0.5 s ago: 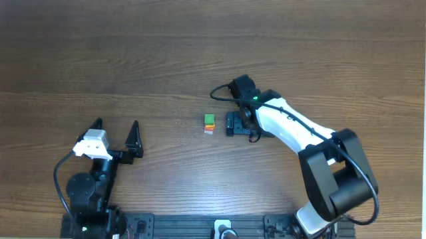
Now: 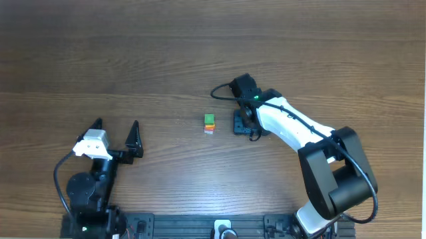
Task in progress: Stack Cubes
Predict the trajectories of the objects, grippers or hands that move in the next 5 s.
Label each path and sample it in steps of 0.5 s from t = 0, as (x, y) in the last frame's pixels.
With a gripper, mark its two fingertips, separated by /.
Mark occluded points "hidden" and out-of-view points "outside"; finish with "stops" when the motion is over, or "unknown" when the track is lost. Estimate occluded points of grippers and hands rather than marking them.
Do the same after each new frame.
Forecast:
right gripper: (244, 131)/(254, 131) (242, 126)/(252, 126) (240, 121)/(250, 121) (224, 118)/(234, 118) (203, 117)/(213, 117) (203, 117)/(214, 117) (204, 116)/(214, 116) (204, 116)/(214, 116) (203, 116)/(215, 116) (203, 116)/(215, 116) (209, 104)/(226, 104)

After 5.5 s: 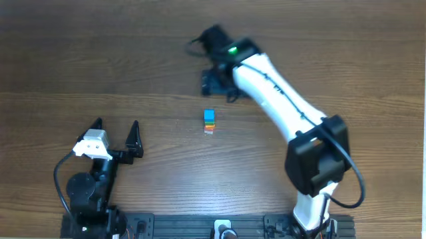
right gripper: (214, 92)/(236, 92) (255, 91)/(284, 90) (295, 90)/(331, 88) (295, 108)/(333, 110) (288, 120)/(328, 119) (285, 122)/(324, 120) stops

